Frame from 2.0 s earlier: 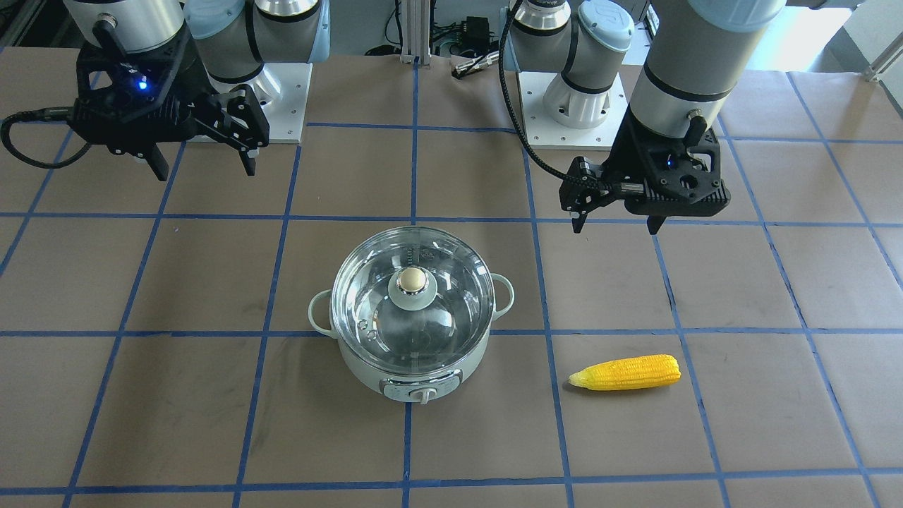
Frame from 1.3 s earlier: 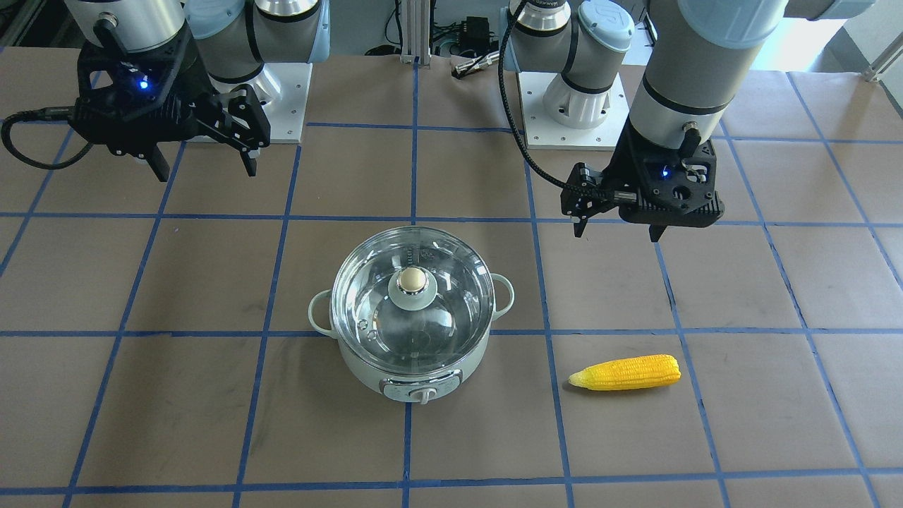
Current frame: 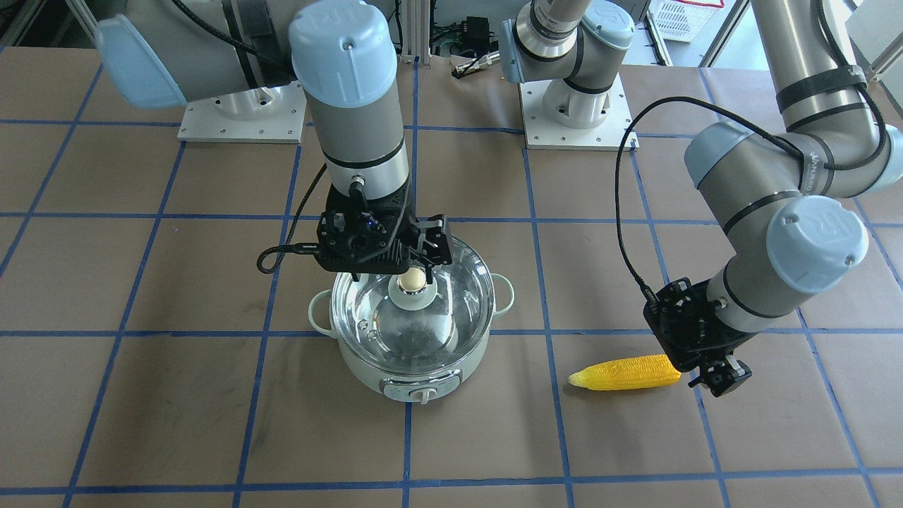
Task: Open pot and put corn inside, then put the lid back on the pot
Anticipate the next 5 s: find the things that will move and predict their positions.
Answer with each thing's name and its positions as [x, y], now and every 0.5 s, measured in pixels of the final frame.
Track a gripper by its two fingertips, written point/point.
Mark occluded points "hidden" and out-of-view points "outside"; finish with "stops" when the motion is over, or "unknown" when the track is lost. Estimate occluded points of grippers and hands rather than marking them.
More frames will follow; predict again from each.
glass pot lid with knob: [412, 298] [412, 298] [412, 298] [412, 298] [411, 299] [404, 301] [381, 301] [278, 292] [222, 281] [166, 271] [160, 265]
yellow corn cob: [626, 374] [625, 373] [624, 372] [625, 370] [631, 365] [639, 356] [635, 346] [560, 328] [499, 315] [437, 302] [414, 307]
robot's left gripper: [692, 382]/[658, 329] [661, 385]/[637, 334] [644, 384]/[626, 334] [641, 384]/[626, 336] [657, 369]/[650, 345] [684, 357]/[675, 333] [641, 349]/[636, 331] [577, 338]/[573, 320] [481, 322]/[481, 304] [440, 313]/[442, 296] [430, 319]/[433, 295]
robot's right gripper: [432, 282]/[366, 279] [448, 293]/[387, 287] [445, 293]/[386, 285] [432, 286]/[392, 280] [429, 284]/[398, 280] [429, 282]/[397, 279] [388, 273]/[353, 271] [296, 265]/[257, 263] [215, 253]/[174, 255] [176, 244]/[135, 247] [176, 243]/[134, 246]

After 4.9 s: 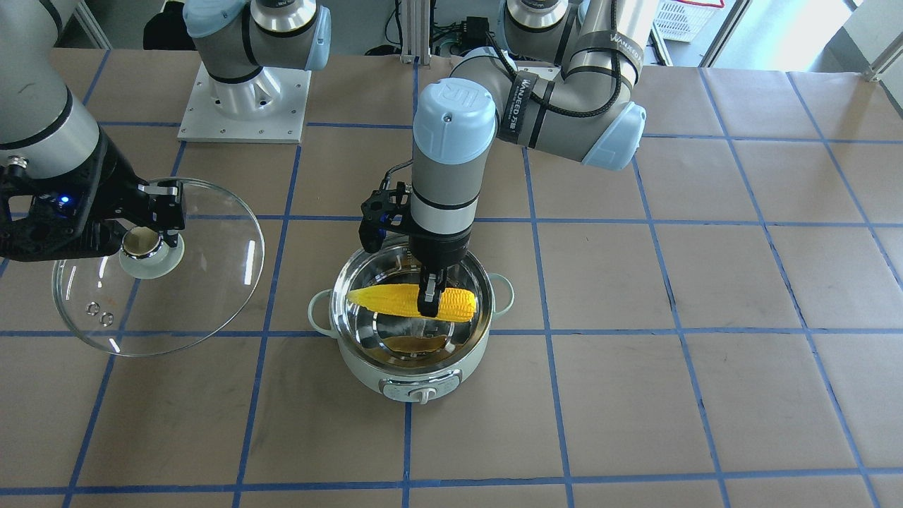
glass pot lid with knob: [159, 265] [162, 266] [212, 278] [263, 291] [323, 299] [391, 303] [404, 302] [409, 301] stops
yellow corn cob: [415, 302] [413, 323] [413, 327] stops
robot's left gripper: [430, 314]/[433, 297] [432, 325]/[436, 282] [448, 320]/[441, 276] [530, 332]/[490, 291] [614, 322]/[546, 305] [617, 299]/[553, 303] [677, 298]/[609, 302] [708, 299]/[643, 306] [716, 304]/[653, 313] [734, 293]/[671, 310] [733, 289]/[671, 309]
robot's right gripper: [175, 243]/[134, 246] [177, 242]/[136, 246] [193, 242]/[152, 244] [264, 262]/[224, 263] [347, 275]/[310, 276] [411, 282]/[377, 282] [434, 277]/[401, 277] [439, 279]/[407, 279] [433, 279]/[401, 280] stops

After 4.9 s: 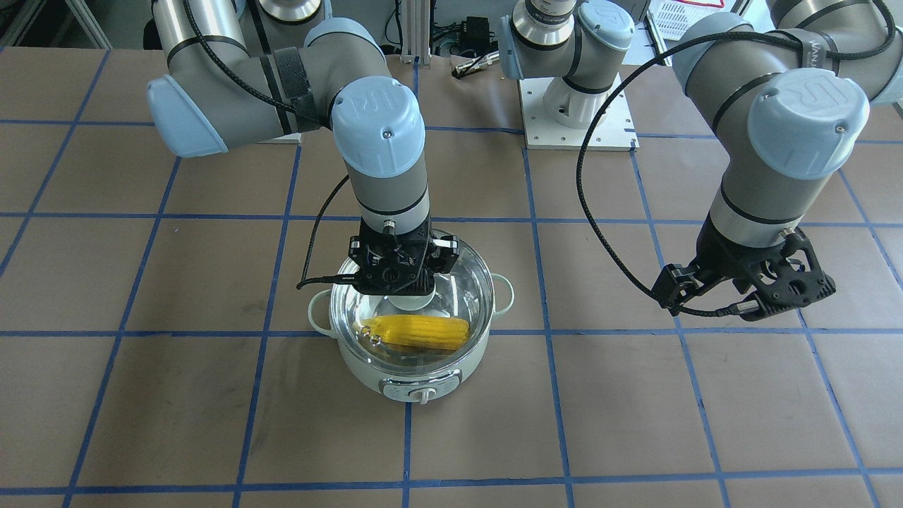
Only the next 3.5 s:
robot's left gripper: [735, 289]/[674, 309] [727, 287]/[666, 307] [718, 283]/[655, 299] [661, 280]/[597, 291] [637, 257]/[569, 264] [630, 241]/[562, 246] [627, 230]/[560, 236] [629, 225]/[562, 230]
robot's right gripper: [429, 281]/[397, 281] [428, 283]/[397, 282] [436, 282]/[392, 282] [416, 287]/[351, 290] [302, 238]/[229, 245] [256, 180]/[179, 186] stops

